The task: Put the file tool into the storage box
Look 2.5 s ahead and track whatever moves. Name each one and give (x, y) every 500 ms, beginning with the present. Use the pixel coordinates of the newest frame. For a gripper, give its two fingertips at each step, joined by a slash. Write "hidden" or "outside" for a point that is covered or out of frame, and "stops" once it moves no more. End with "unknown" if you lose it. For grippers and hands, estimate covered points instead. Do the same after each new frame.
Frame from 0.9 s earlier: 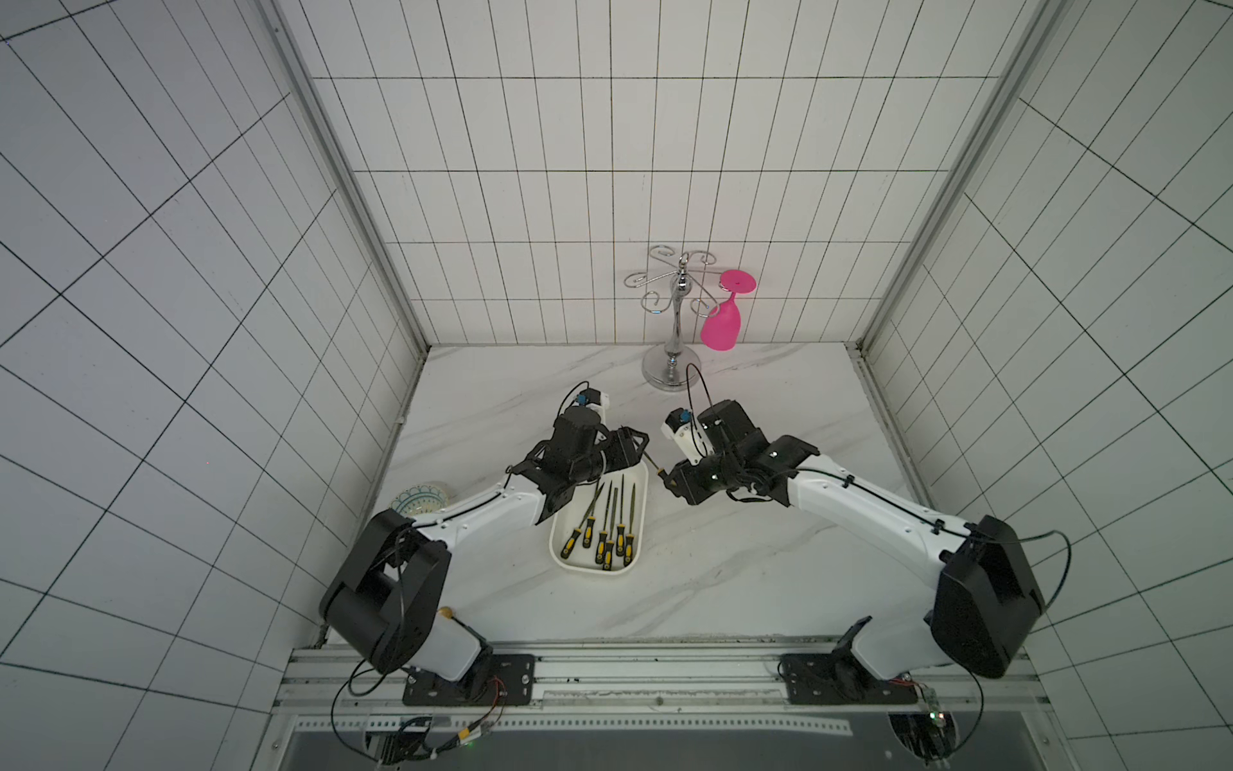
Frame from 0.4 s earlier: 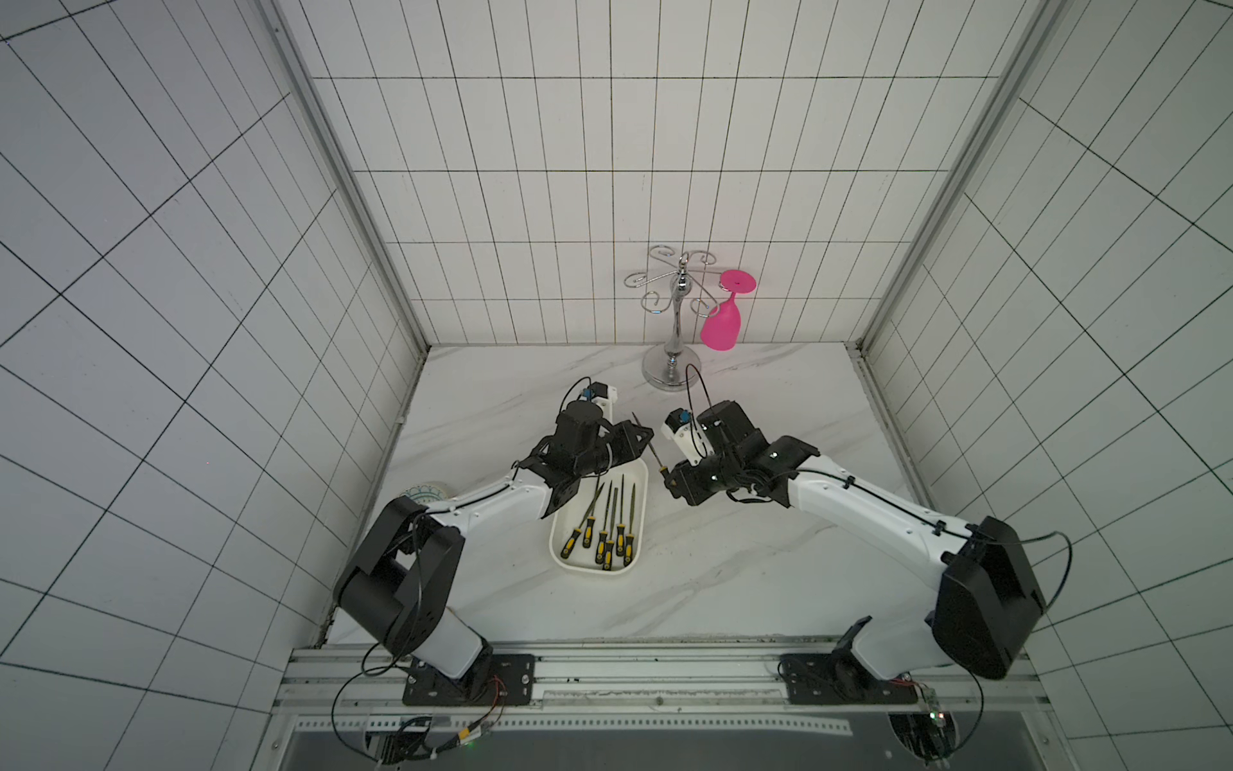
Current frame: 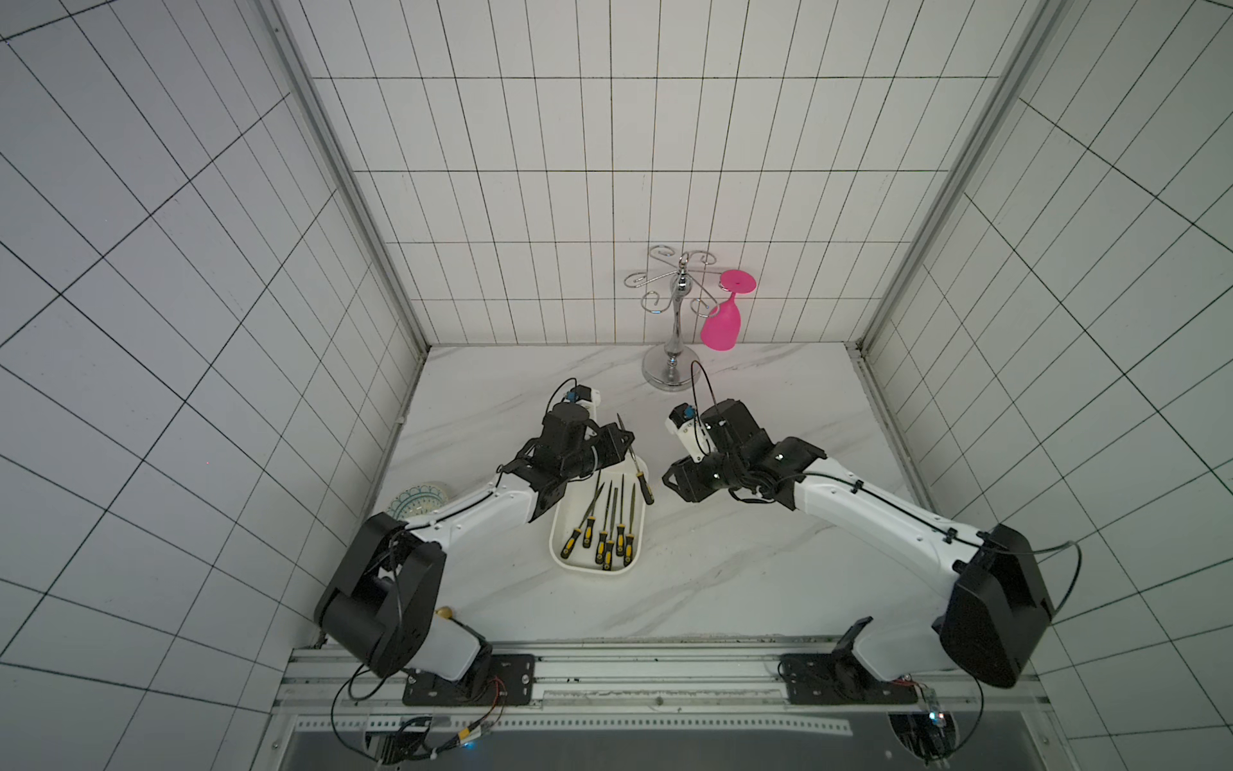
black and yellow file: (642, 478) (592, 521) stops
robot's left gripper: (631, 437)/(633, 436) (575, 476)/(577, 476) (550, 482)/(598, 477) (459, 439)/(507, 424) (440, 450)/(485, 433) (458, 443)/(503, 431)
robot's right gripper: (664, 481)/(681, 471) (666, 475)/(685, 465) (691, 460)/(712, 455) (825, 447)/(851, 455) (824, 447)/(869, 460) (816, 447)/(865, 459)

